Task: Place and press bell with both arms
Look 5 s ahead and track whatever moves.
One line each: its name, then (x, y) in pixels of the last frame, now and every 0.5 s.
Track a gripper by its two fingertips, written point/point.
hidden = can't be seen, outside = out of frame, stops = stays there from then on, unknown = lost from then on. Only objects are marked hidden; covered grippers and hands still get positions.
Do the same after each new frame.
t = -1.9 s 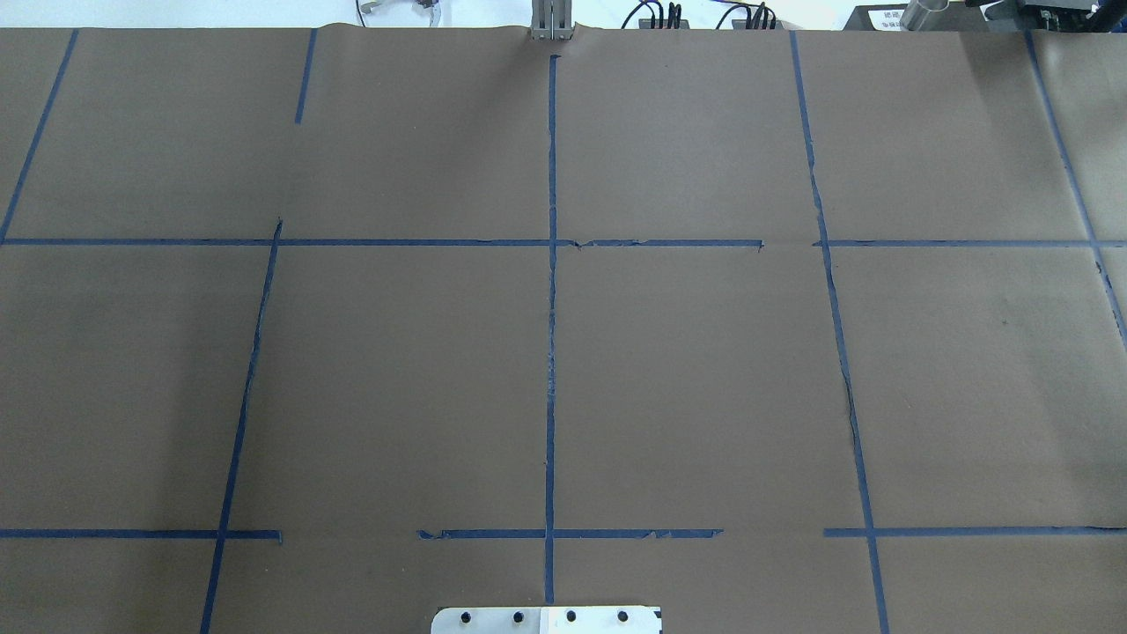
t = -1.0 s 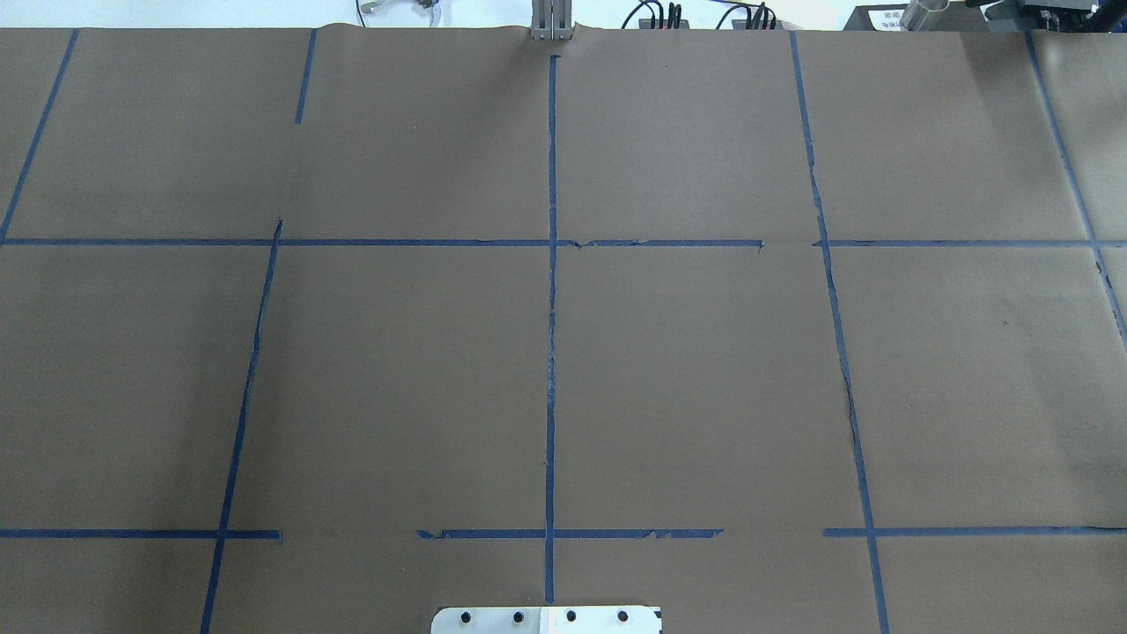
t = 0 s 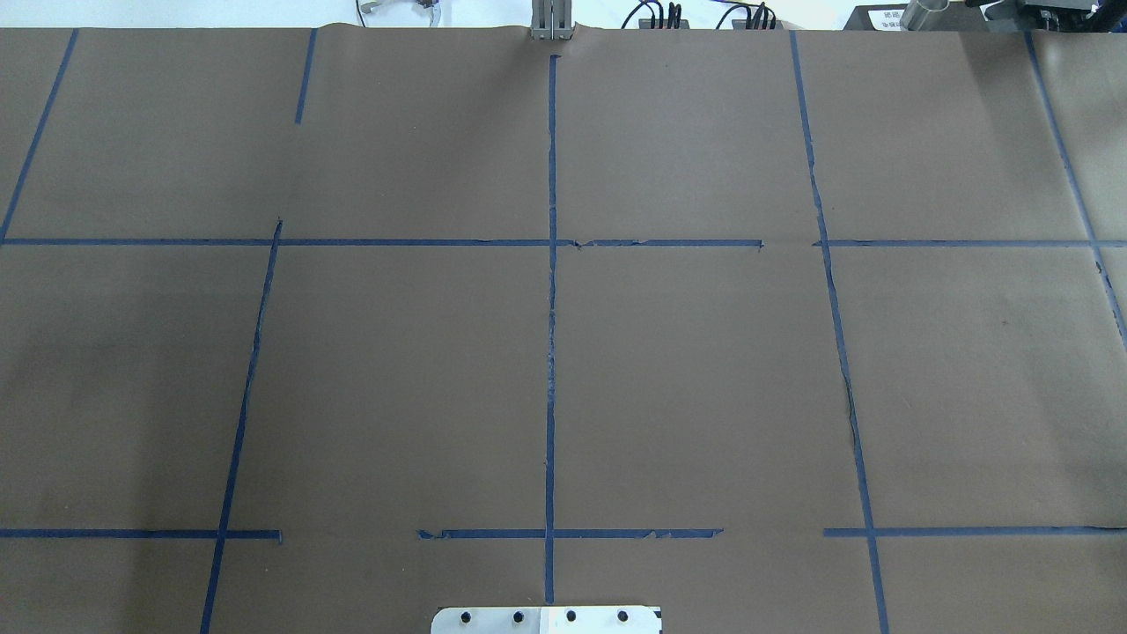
blue bell with cream base: hidden hidden hidden hidden hidden hidden hidden (5, 394) (122, 308) (267, 282) (413, 262)
robot's left gripper: outside outside outside outside outside outside outside outside/(15, 412) (102, 309)/(147, 316) (286, 268)/(333, 271) (430, 252)/(476, 252)

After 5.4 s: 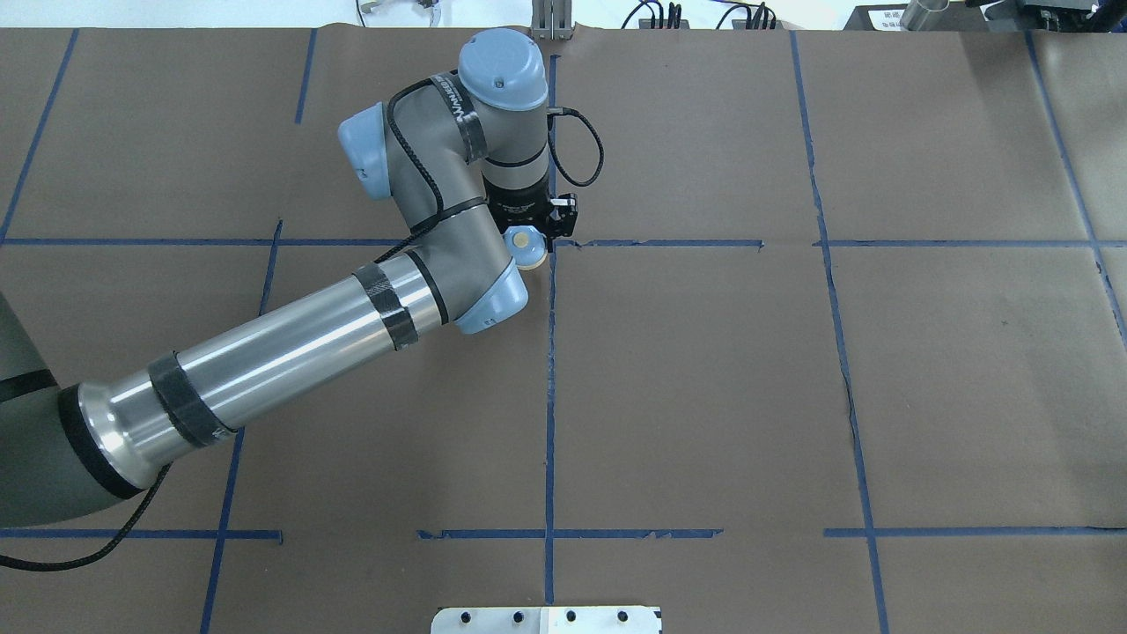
blue bell with cream base: (525, 247) (535, 251) (544, 256) stops
robot's left gripper: (499, 250)/(543, 249) (525, 258)/(569, 257) (529, 260)/(572, 259) (528, 261)/(578, 261) (508, 236)/(572, 235) (345, 218)/(410, 226) (77, 222)/(145, 237) outside outside outside outside
robot's right gripper: outside outside outside outside outside outside outside outside (1055, 233)/(1119, 221) (799, 215)/(865, 207) (636, 232)/(705, 230)

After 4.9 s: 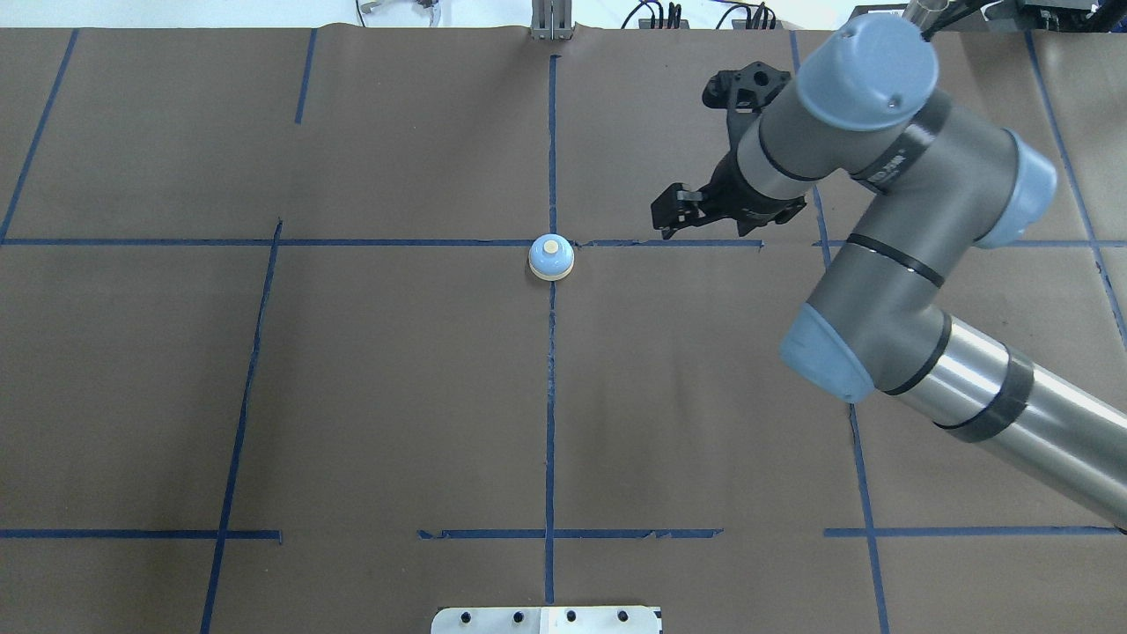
robot's right gripper: (669, 231)/(737, 227) (559, 232)/(618, 234) (544, 238)/(549, 238) (549, 230)/(549, 230) (547, 236)/(547, 236) (546, 247)/(546, 247) (539, 240)/(539, 240) (547, 198)/(547, 198) (669, 142)/(674, 141) (853, 124)/(884, 118) (1041, 181)/(1096, 165)

